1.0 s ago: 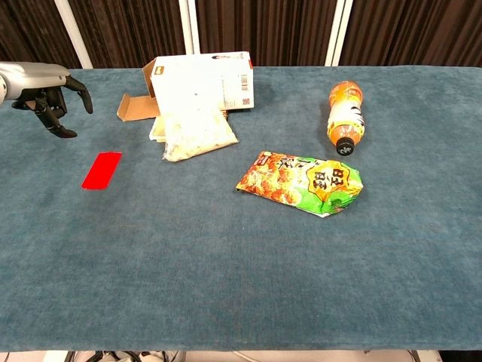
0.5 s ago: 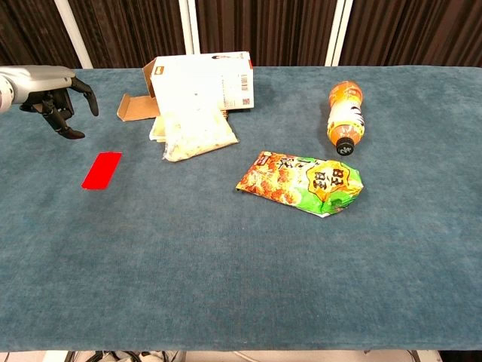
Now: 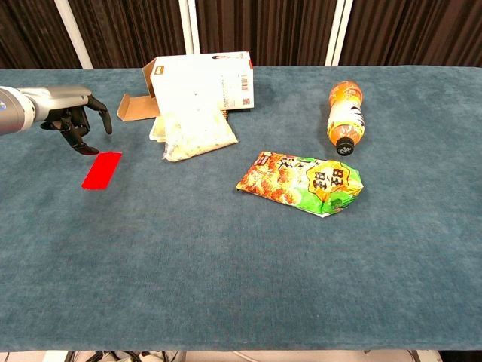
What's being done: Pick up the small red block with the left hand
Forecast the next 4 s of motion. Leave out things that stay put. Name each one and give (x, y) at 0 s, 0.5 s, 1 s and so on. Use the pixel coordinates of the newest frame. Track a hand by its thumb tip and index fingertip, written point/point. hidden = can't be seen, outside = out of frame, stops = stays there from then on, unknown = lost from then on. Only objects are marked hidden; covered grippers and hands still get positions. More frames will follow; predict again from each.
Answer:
small flat red block: (102, 170) (102, 170) (102, 170) (100, 172) (100, 171) (100, 170) (97, 170) (98, 170) (104, 155)
left hand: (97, 152)/(110, 133) (106, 159)/(117, 144) (109, 157)/(120, 149) (100, 160)/(108, 156) (94, 152)/(100, 149) (100, 154)/(108, 148) (102, 157)/(106, 151) (102, 156)/(104, 152) (103, 137)/(105, 133)

